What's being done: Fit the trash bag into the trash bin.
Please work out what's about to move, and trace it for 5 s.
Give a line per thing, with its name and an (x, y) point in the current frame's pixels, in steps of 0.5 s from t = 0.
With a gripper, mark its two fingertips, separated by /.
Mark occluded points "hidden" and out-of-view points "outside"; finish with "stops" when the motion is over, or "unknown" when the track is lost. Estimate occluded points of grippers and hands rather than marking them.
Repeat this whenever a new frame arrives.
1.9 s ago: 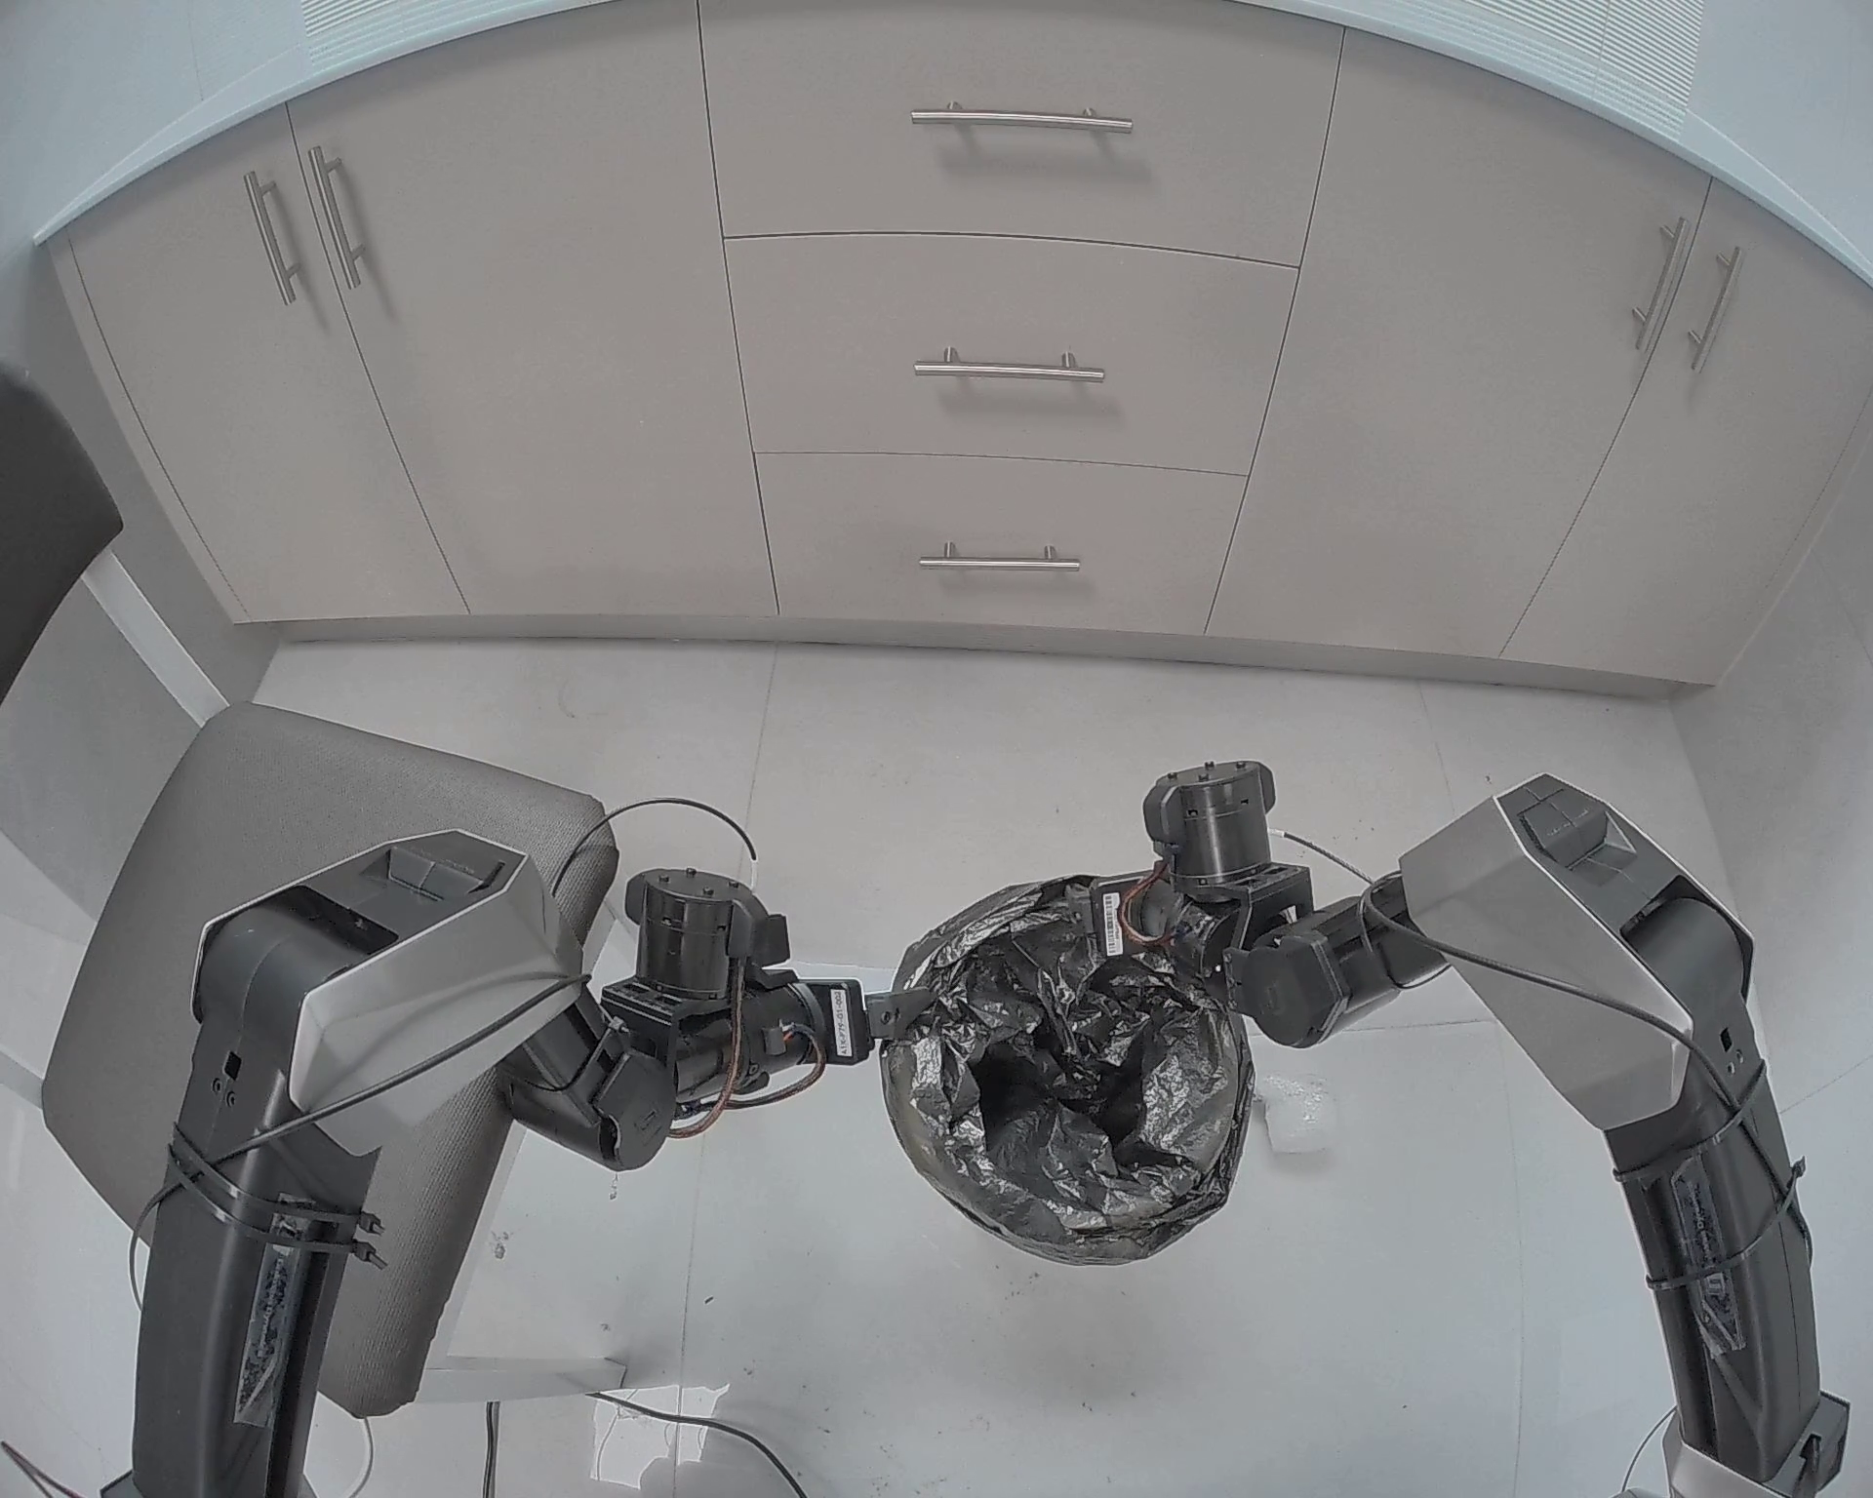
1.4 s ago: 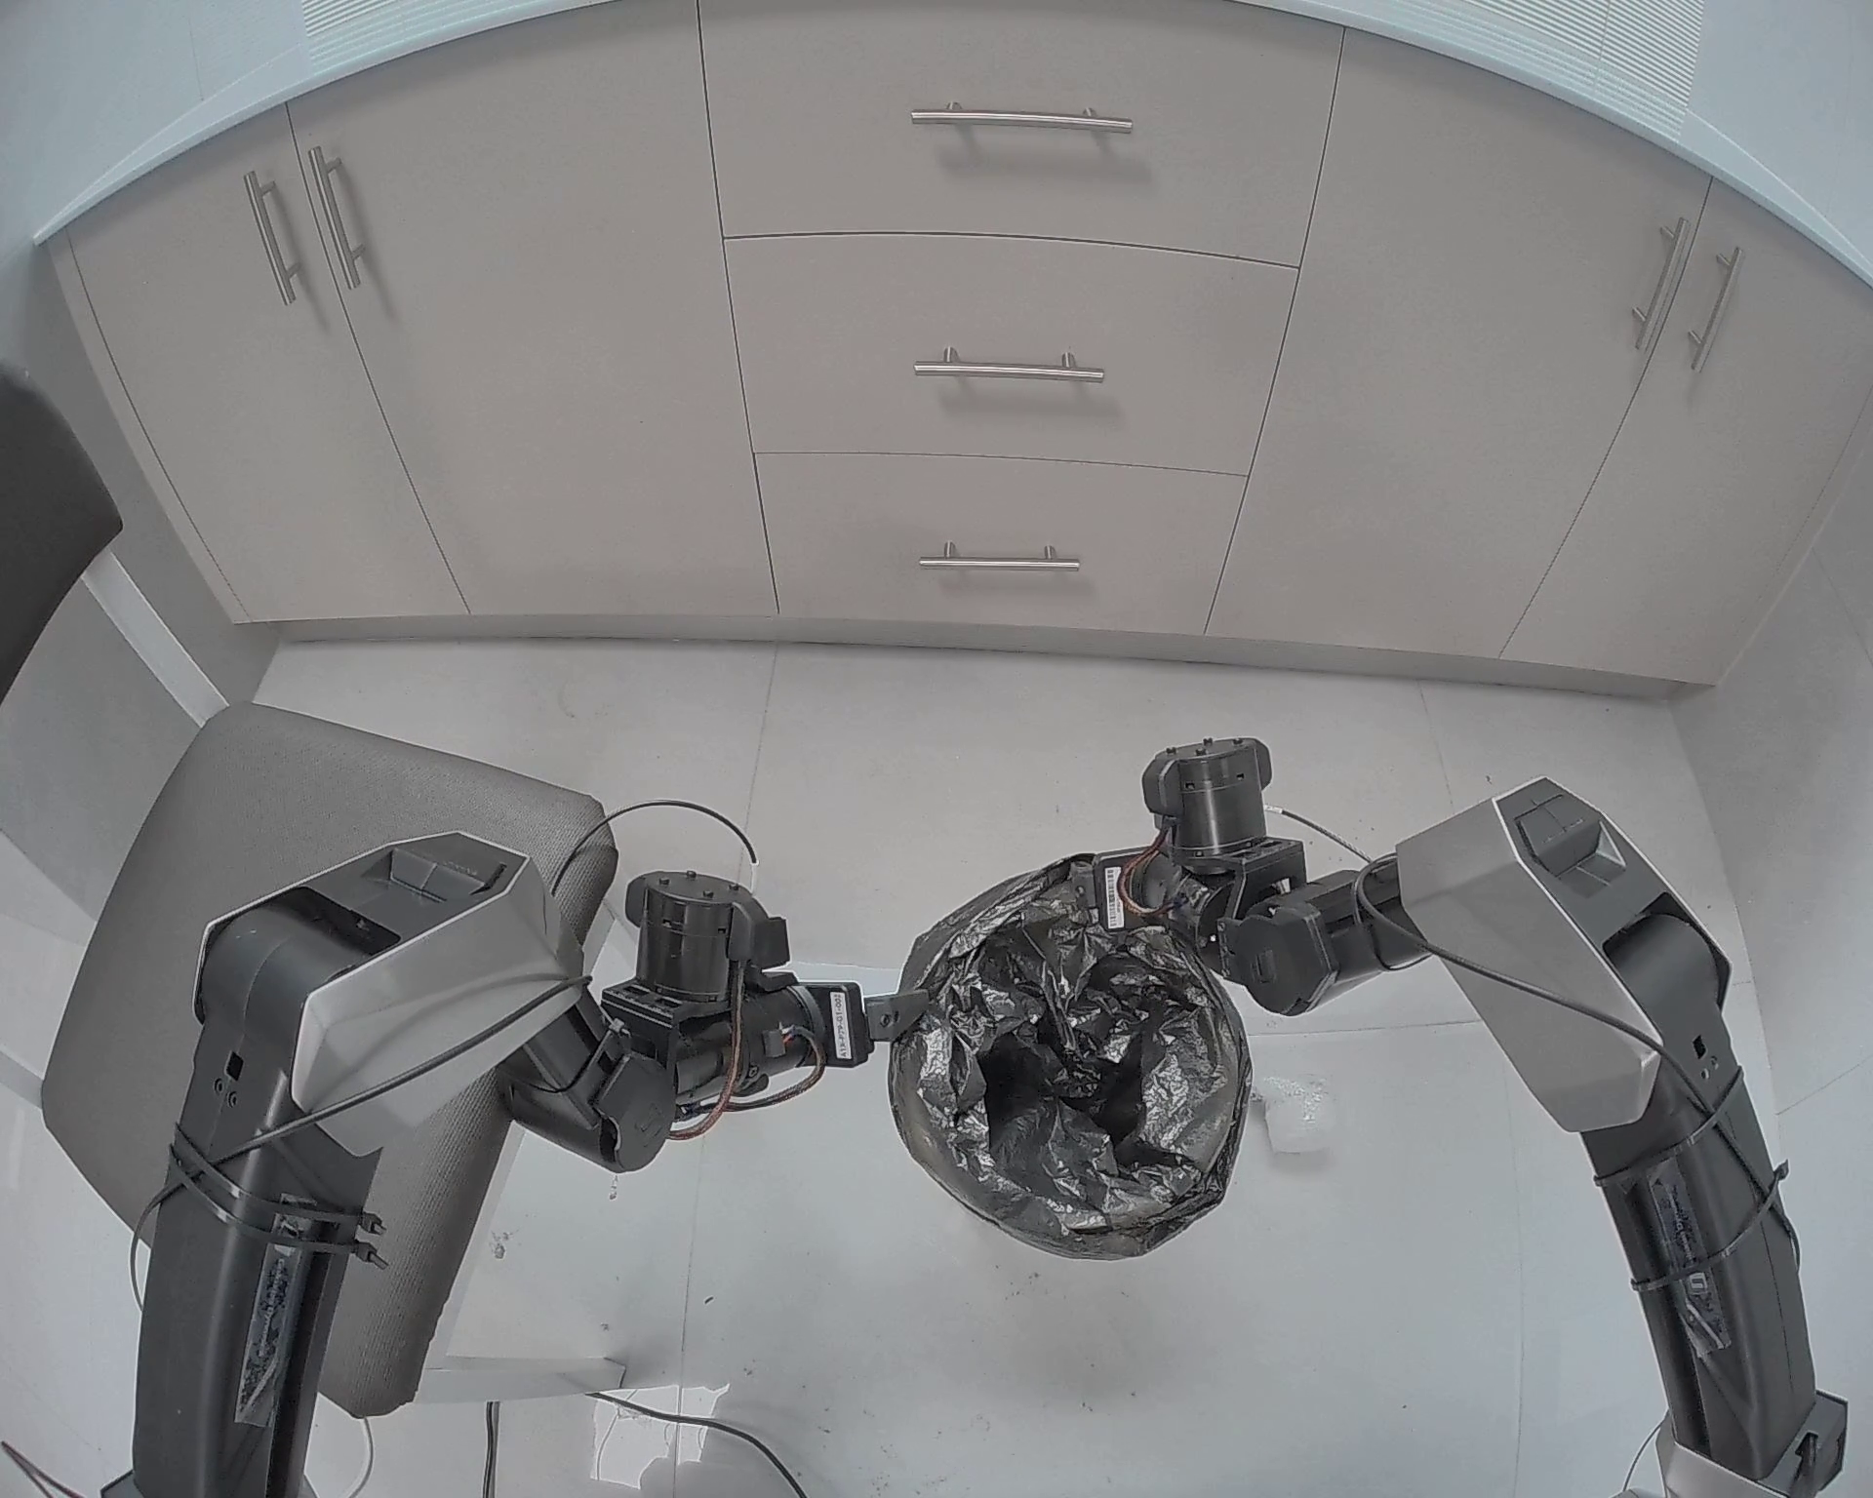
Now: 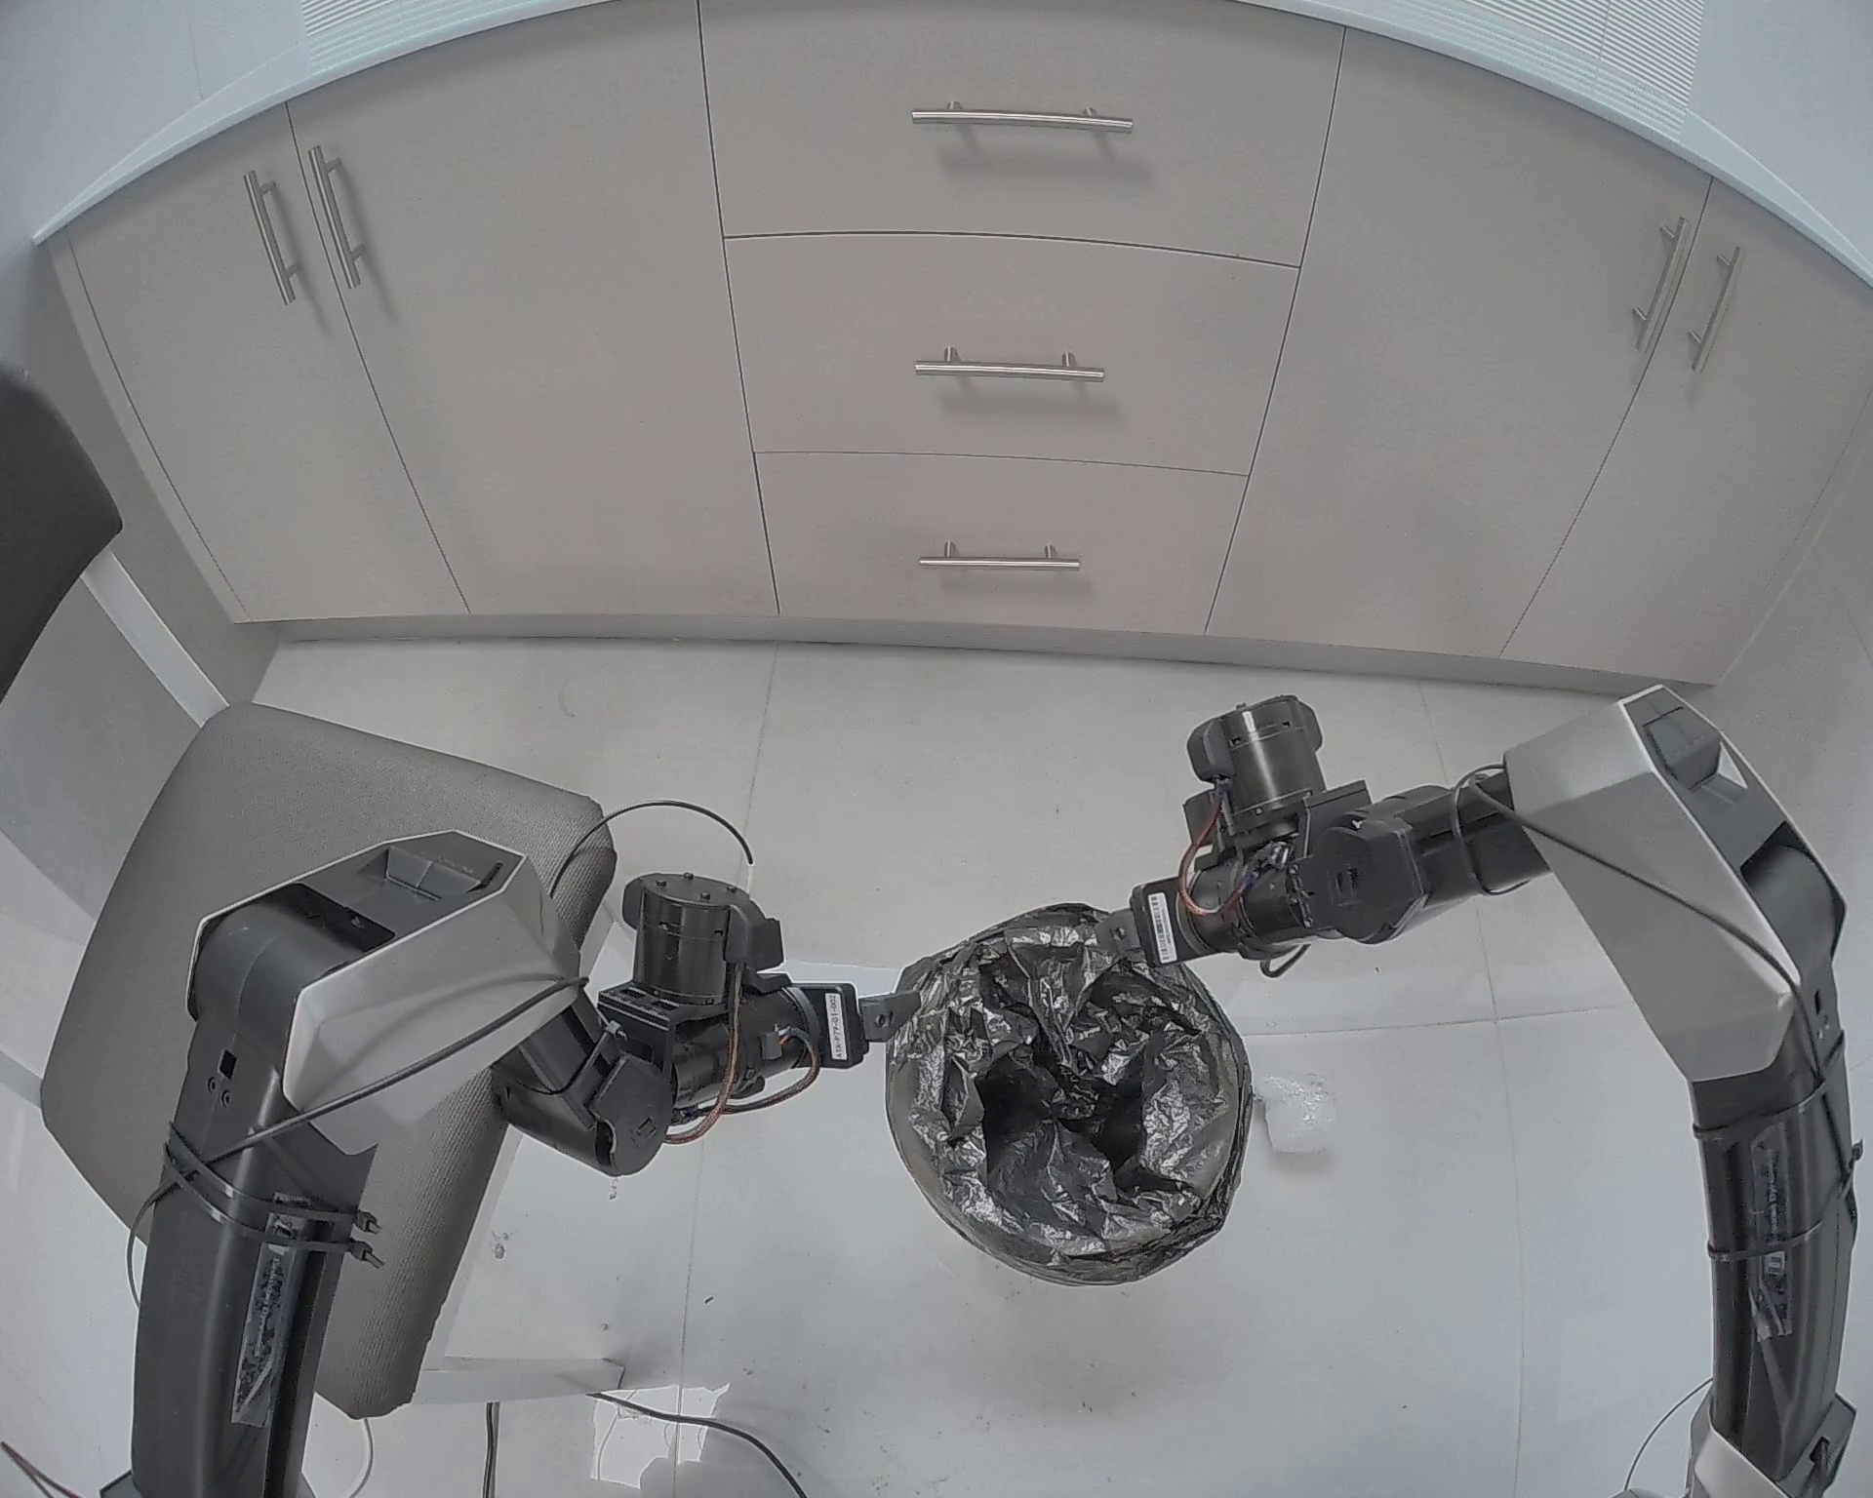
robot's left gripper: (794, 994)/(907, 994) (797, 991)/(914, 999) (788, 982)/(905, 992) (829, 991)/(952, 1007) (824, 1026)/(942, 1048) stops
robot's right gripper: (1111, 932)/(1231, 902) (1141, 982)/(1262, 951) (1149, 1027)/(1268, 1005) (1145, 1042)/(1261, 1020) (1140, 1040)/(1256, 1018) (1138, 1045)/(1254, 1025) (1174, 1000)/(1288, 994) (1198, 986)/(1311, 986) (1188, 985)/(1303, 986) (1197, 967)/(1311, 971) (1202, 966)/(1314, 971)

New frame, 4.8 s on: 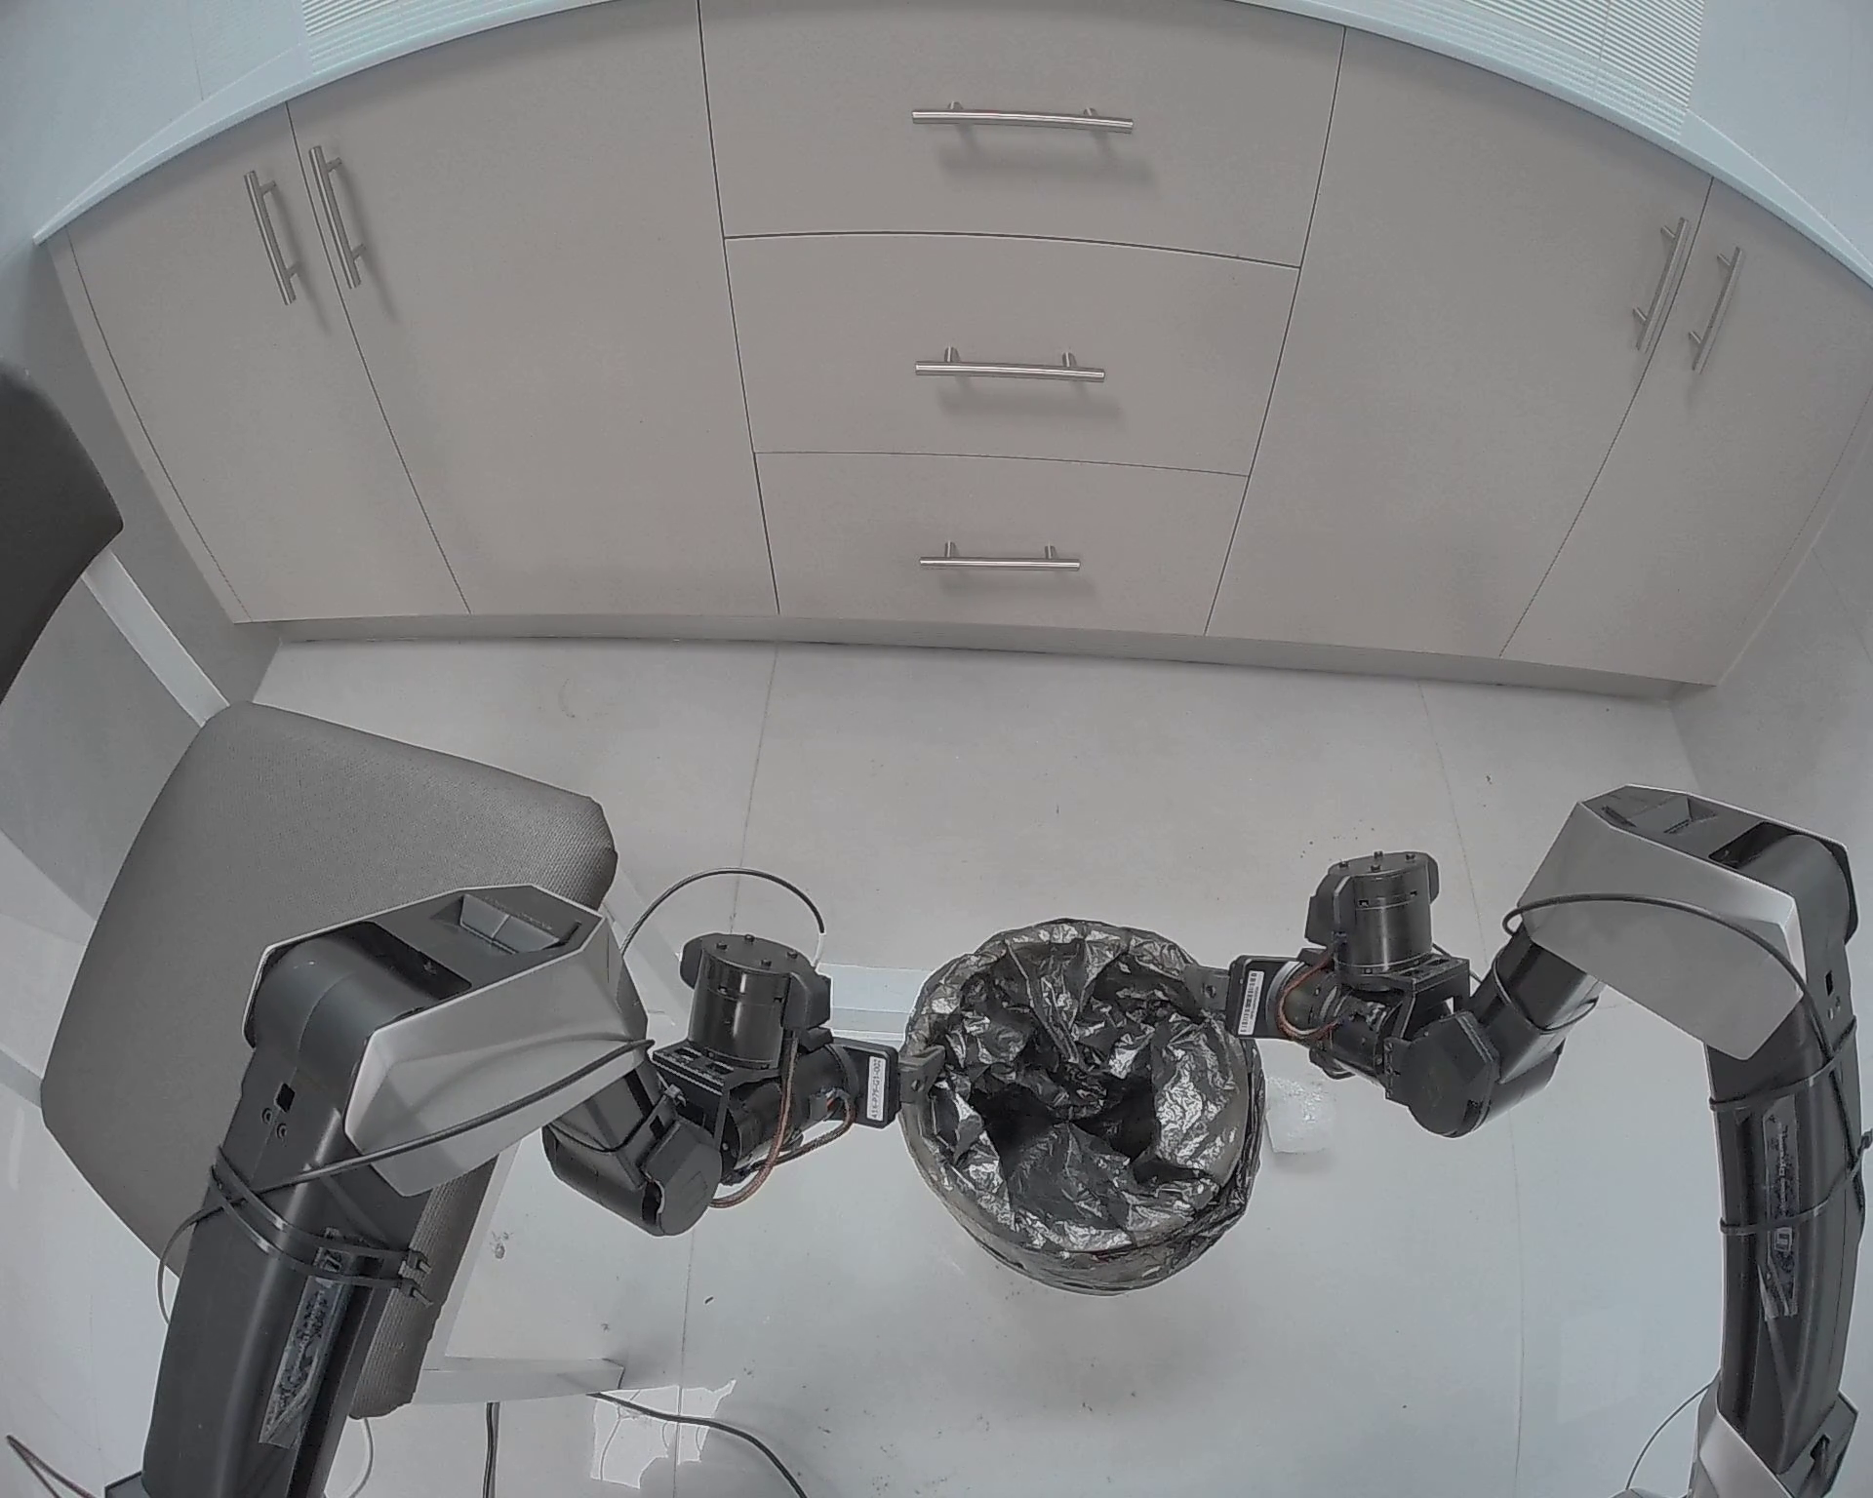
robot's left gripper: (815, 1030)/(936, 1051) (815, 1029)/(936, 1051) (814, 1031)/(935, 1053) (811, 1027)/(934, 1045) (771, 1057)/(912, 1076) (495, 939)/(647, 954) (195, 968)/(332, 981) outside/(81, 1157) outside/(55, 1213) outside/(53, 1230) outside/(75, 1246)
robot's right gripper: (1199, 968)/(1312, 973) (1209, 961)/(1320, 967) (1215, 966)/(1326, 972) (1213, 971)/(1324, 977) (1269, 943)/(1376, 955) (1334, 841)/(1438, 853) (1328, 844)/(1429, 853) (1318, 1020)/(1414, 1014) (1273, 1085)/(1367, 1074) (1255, 1118)/(1350, 1103) (1282, 1116)/(1325, 1109)

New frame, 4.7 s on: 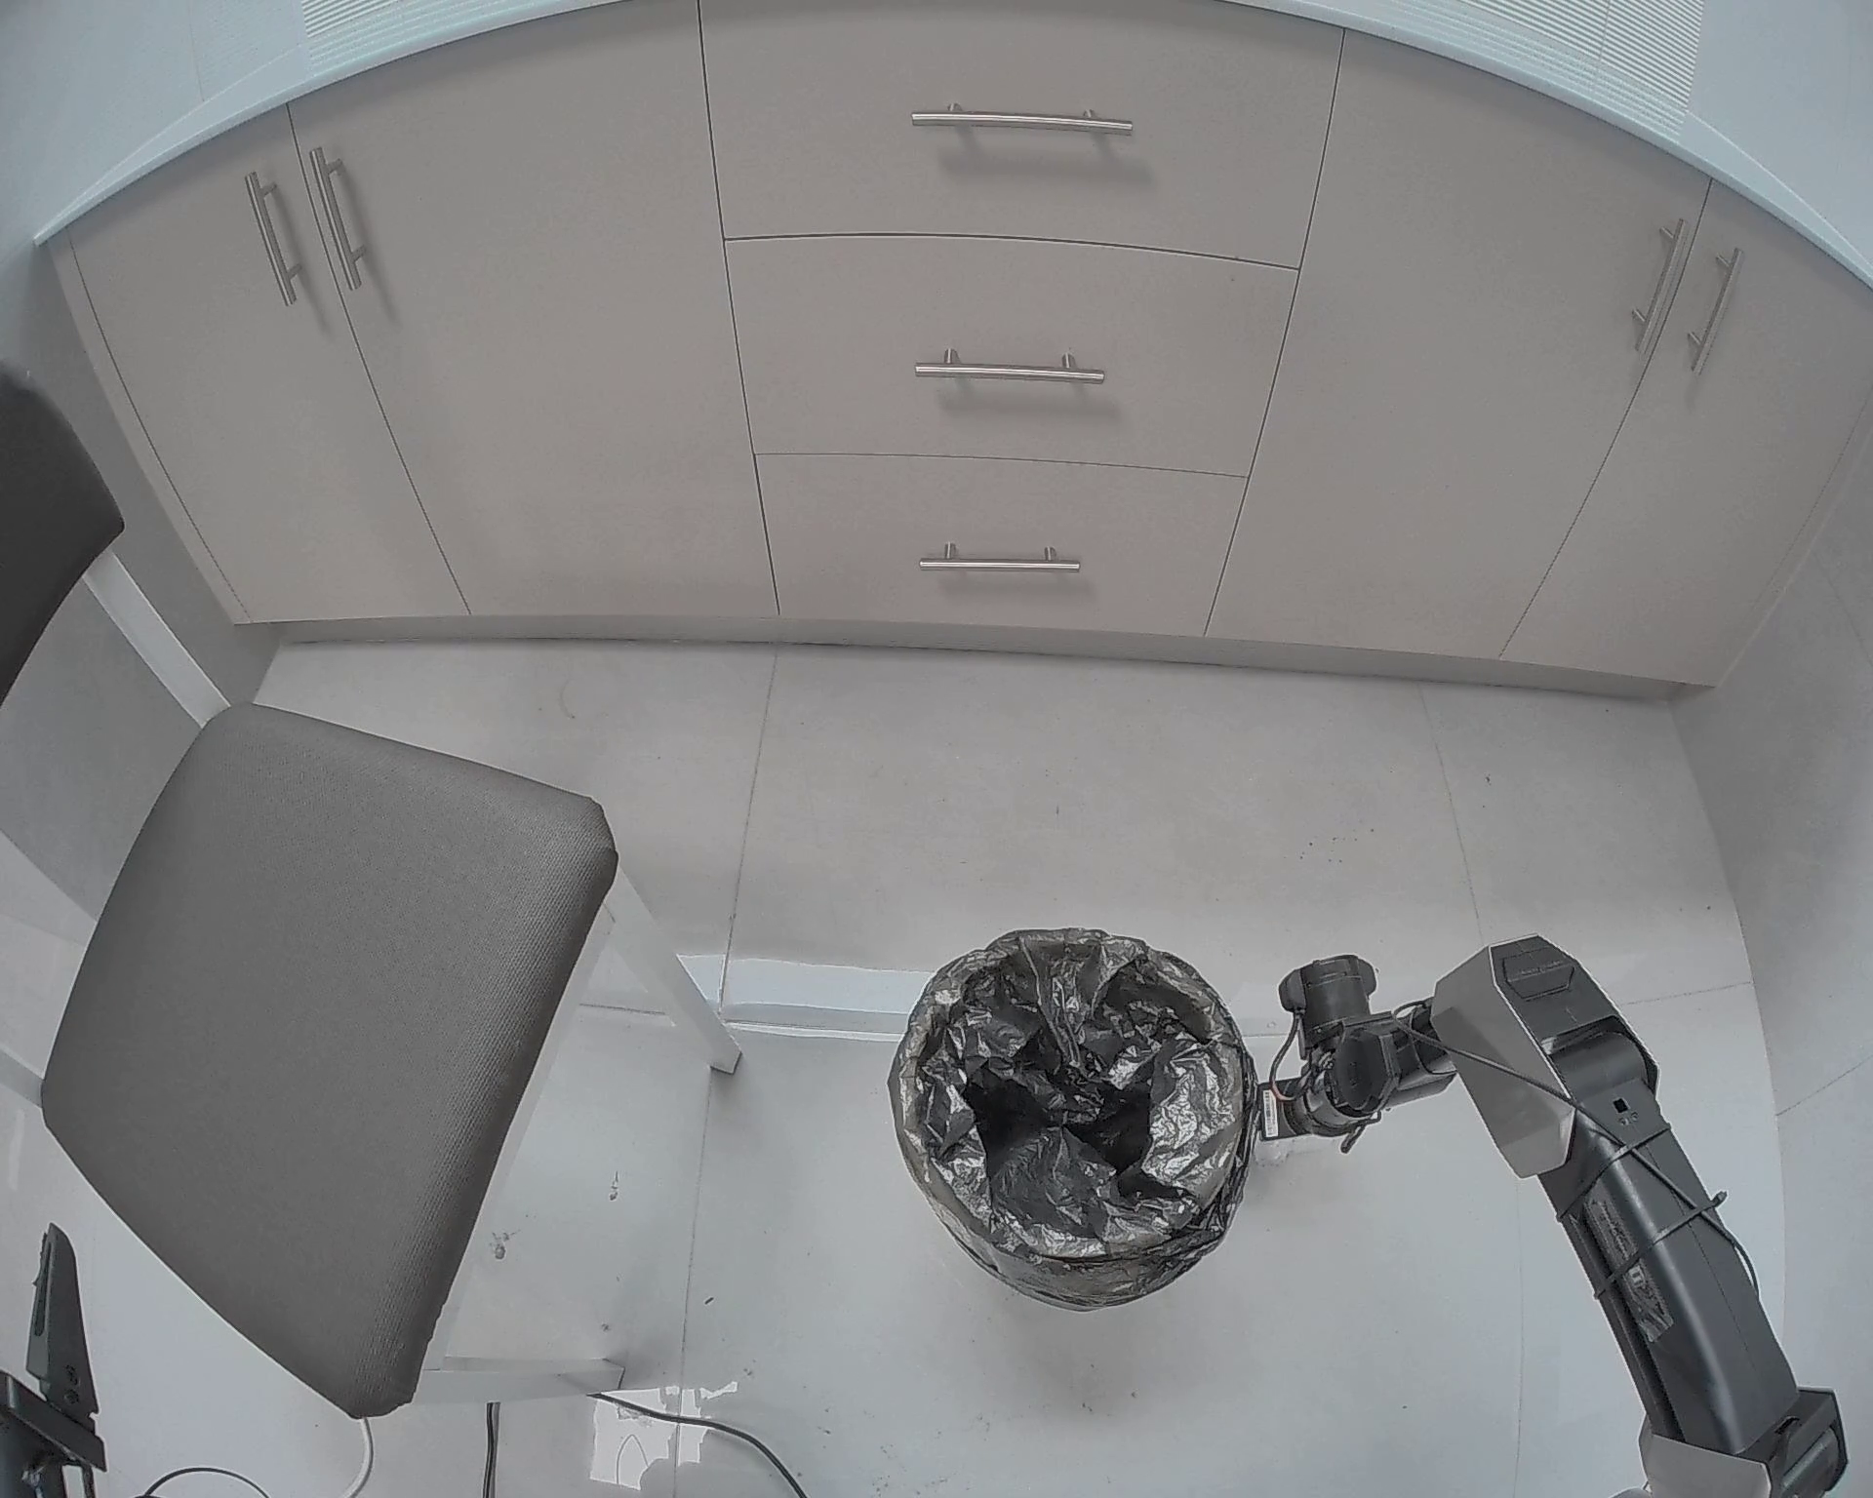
crumpled white tissue: (1291, 1121) (1288, 1123) (1315, 1162) (1303, 1081) (1236, 1026) (1127, 1065) (1058, 1106) (1063, 1122) (1067, 1138) stops
robot's left gripper: outside/(56, 1234) (6, 1248)/(113, 1270) (34, 1240)/(168, 1292) (72, 1259)/(208, 1323) (105, 1267)/(246, 1350) (92, 1258)/(231, 1339) stops
robot's right gripper: (1255, 1119)/(1350, 1104) (1288, 1114)/(1319, 1109) (1314, 1141)/(1350, 1138) (1300, 1067)/(1339, 1064) (1229, 1004)/(1274, 997) (1114, 1034)/(1161, 1018) (1034, 1069)/(1080, 1048) (1038, 1061)/(1109, 1028) (1021, 1069)/(1147, 1010) (1060, 1029)/(1076, 1022) (1035, 1047)/(1039, 1045)

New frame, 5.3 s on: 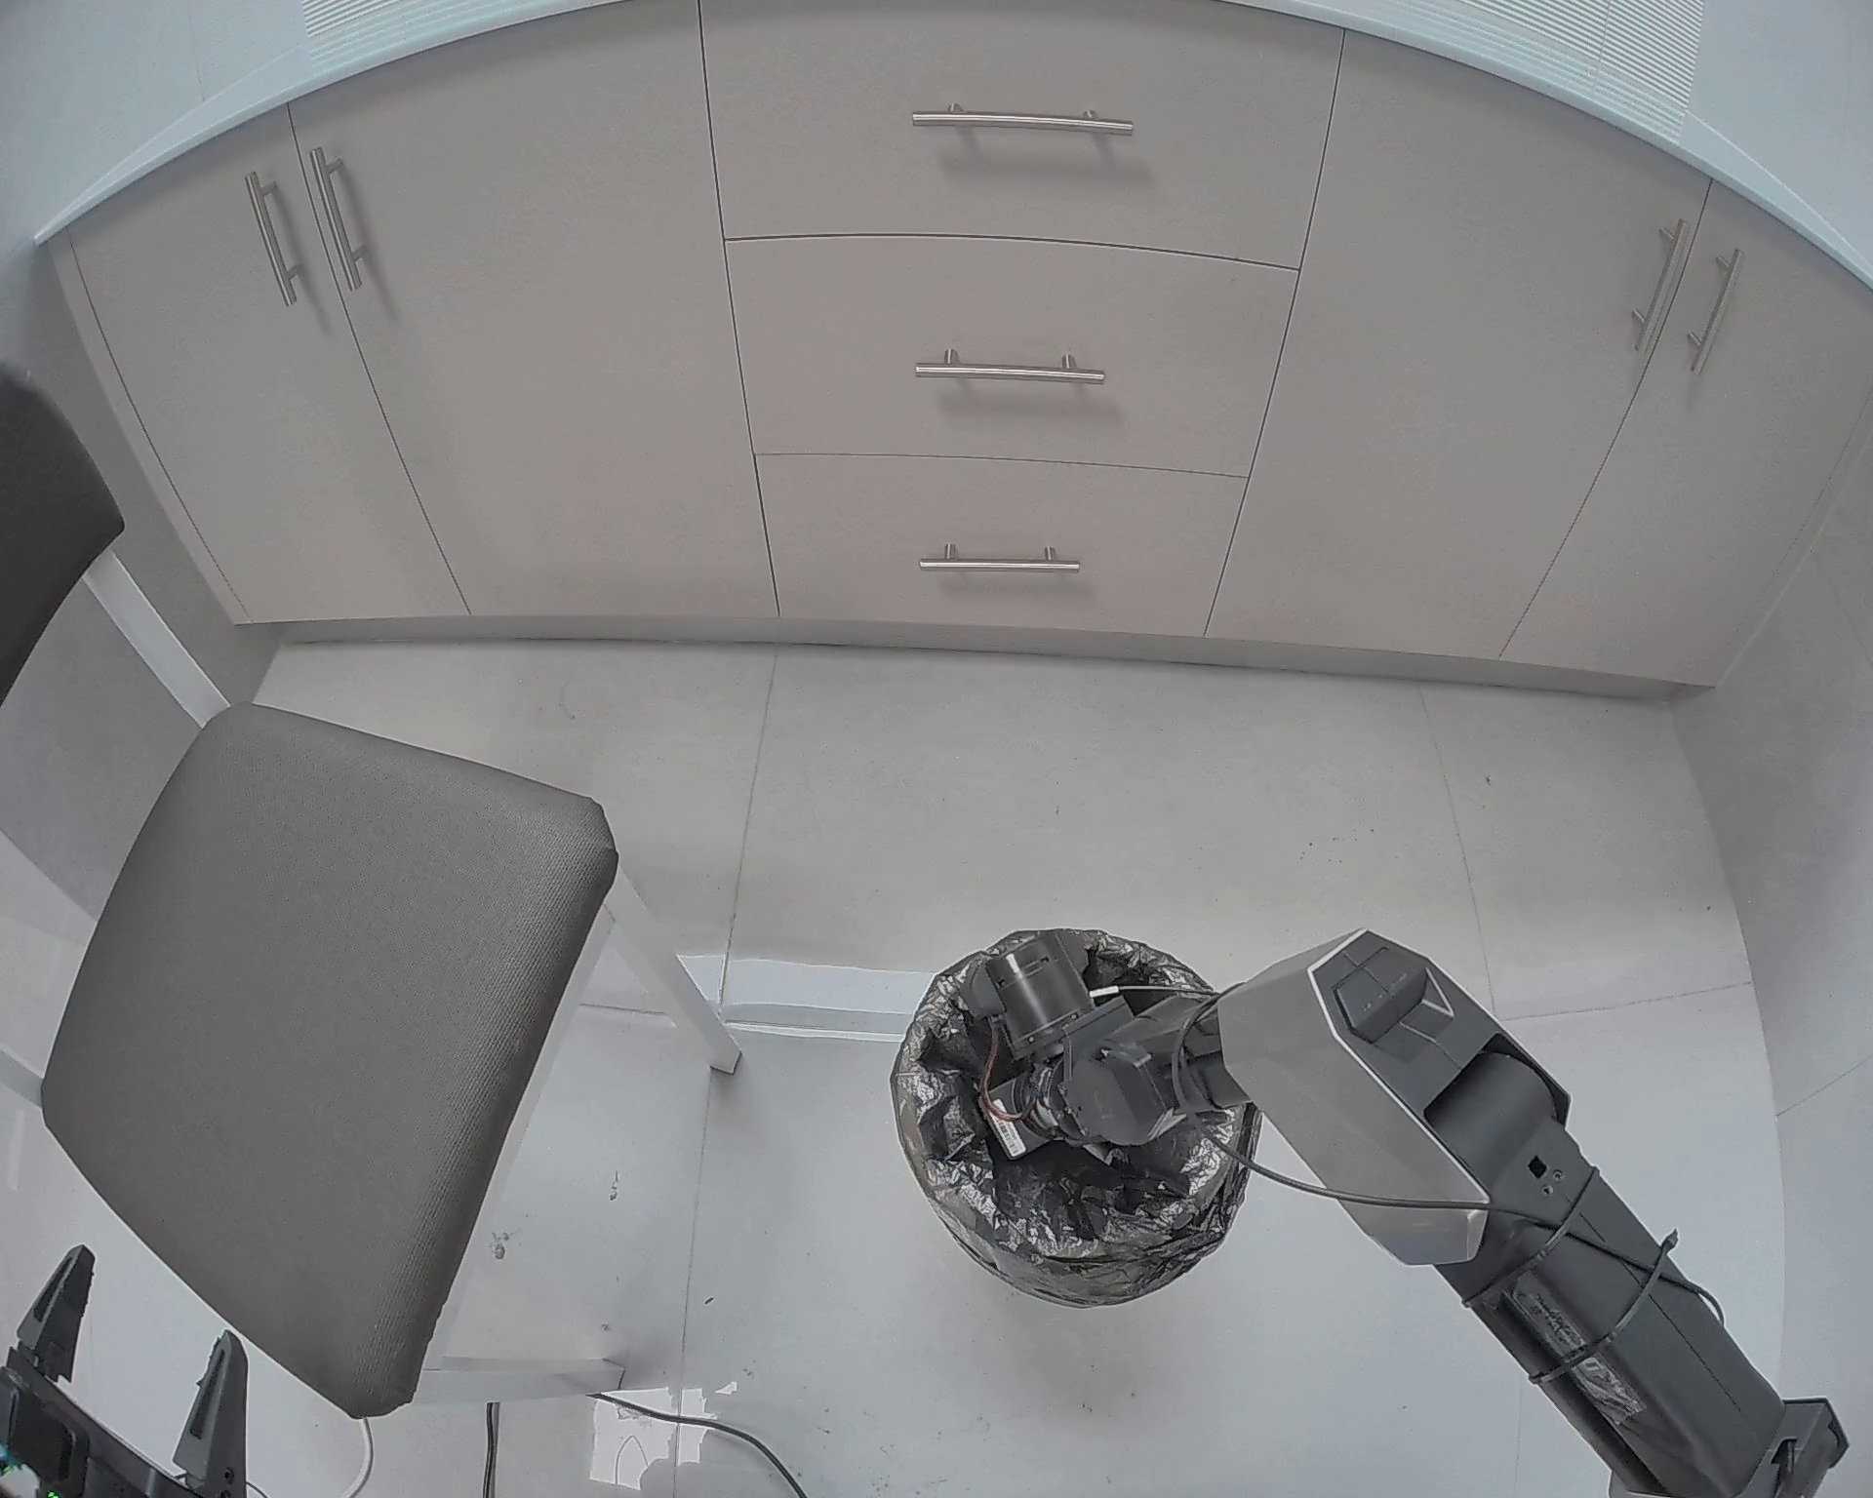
robot's right gripper: (1045, 1087)/(1049, 1085) (1074, 1074)/(1078, 1072) (1206, 969)/(1212, 966) (1561, 888)/(1566, 883) outside outside outside outside outside outside outside

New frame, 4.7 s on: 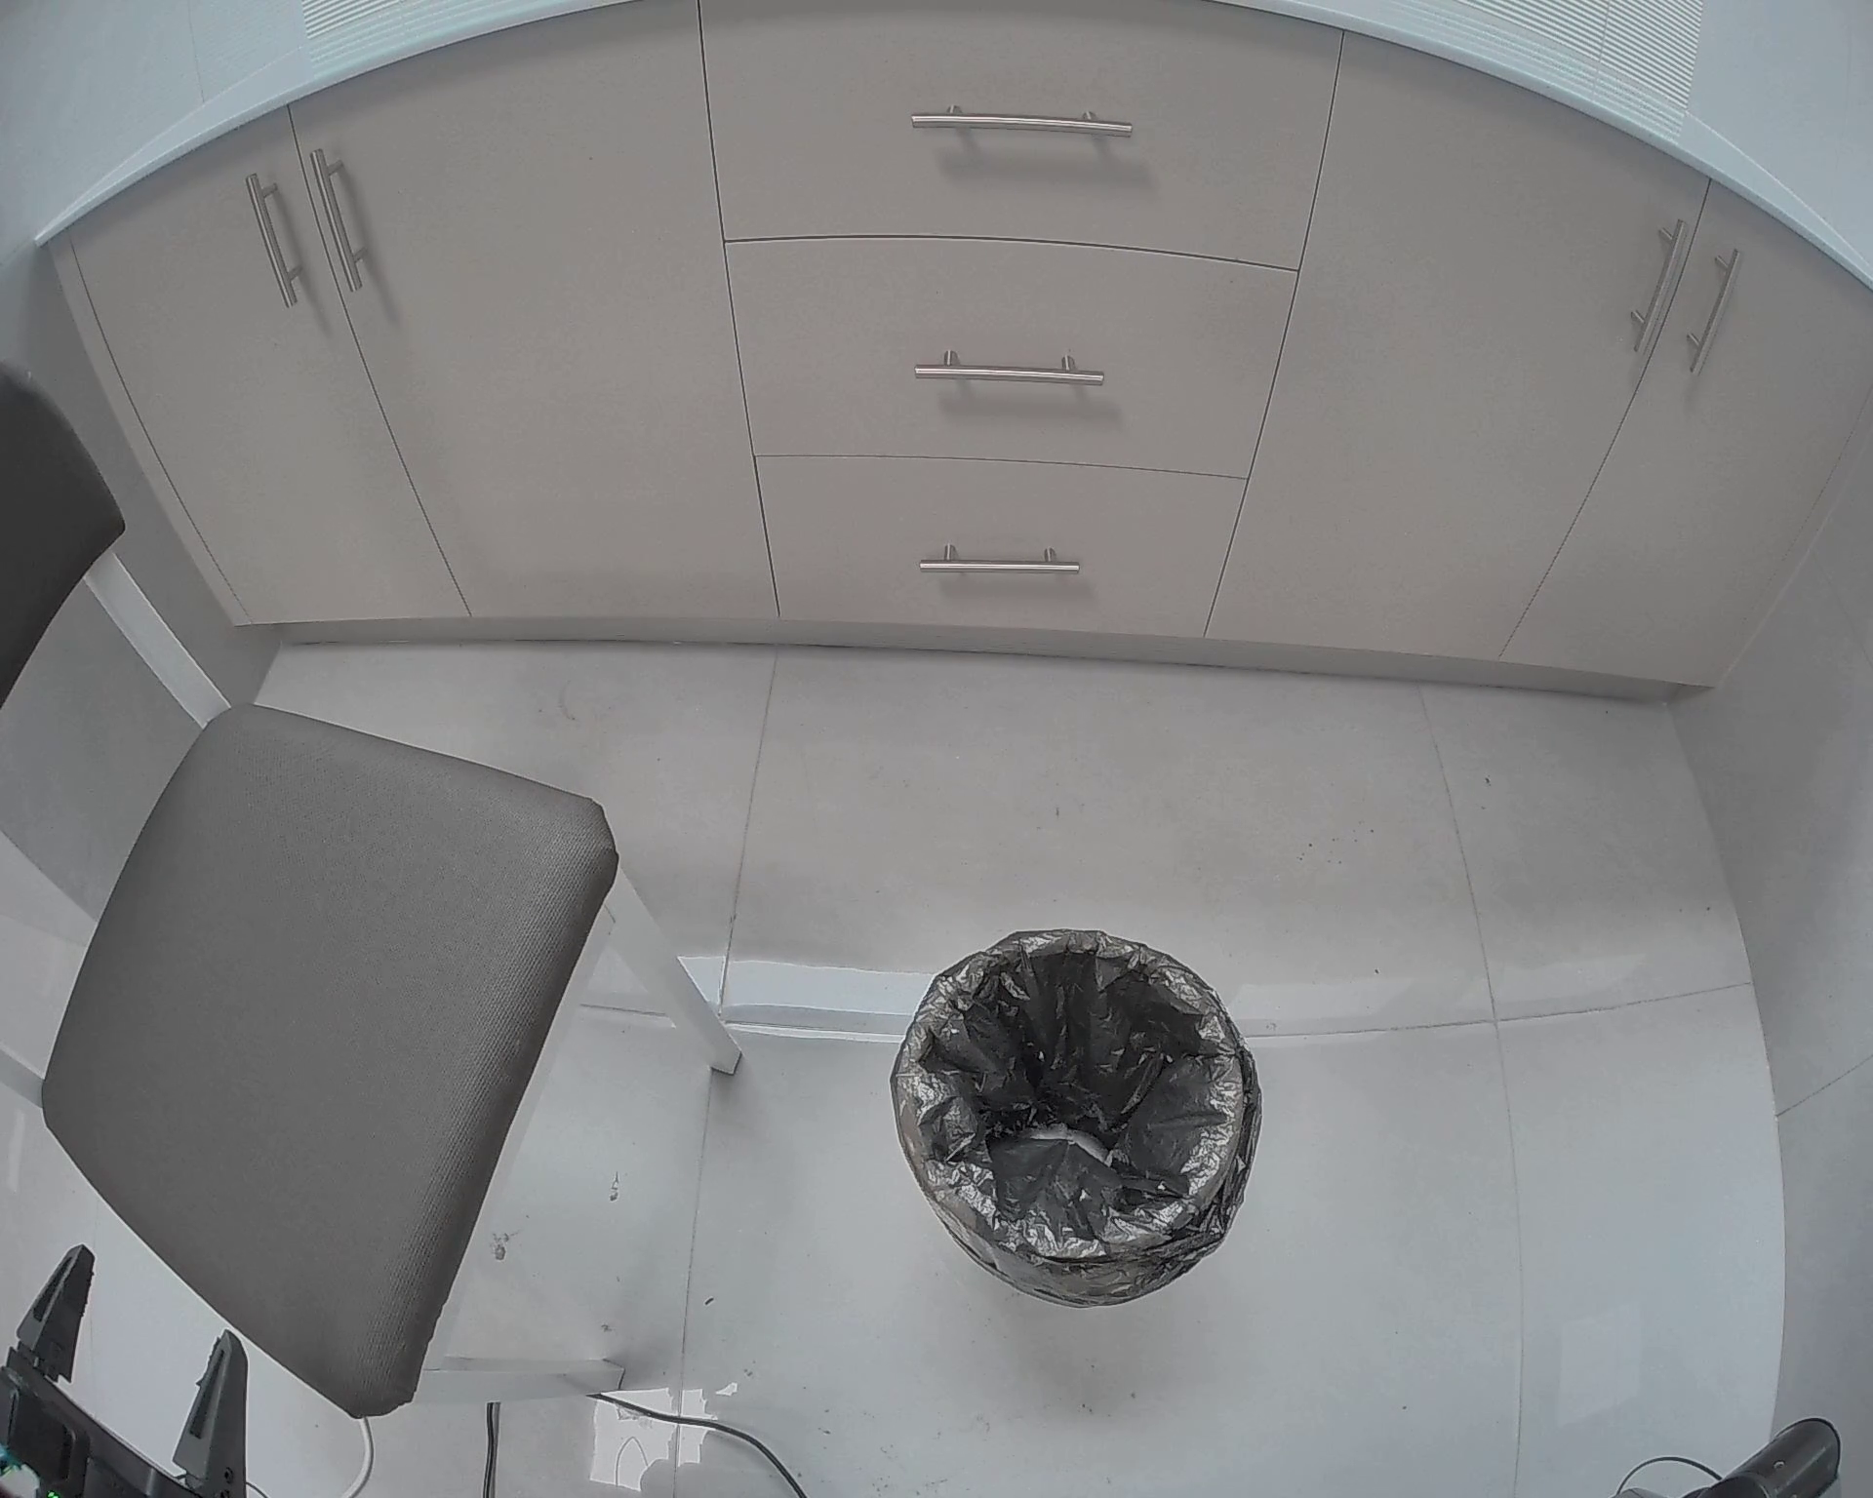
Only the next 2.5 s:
robot's right gripper: outside (1846, 1202)/(1849, 1201) (1809, 1232)/(1813, 1229) stops

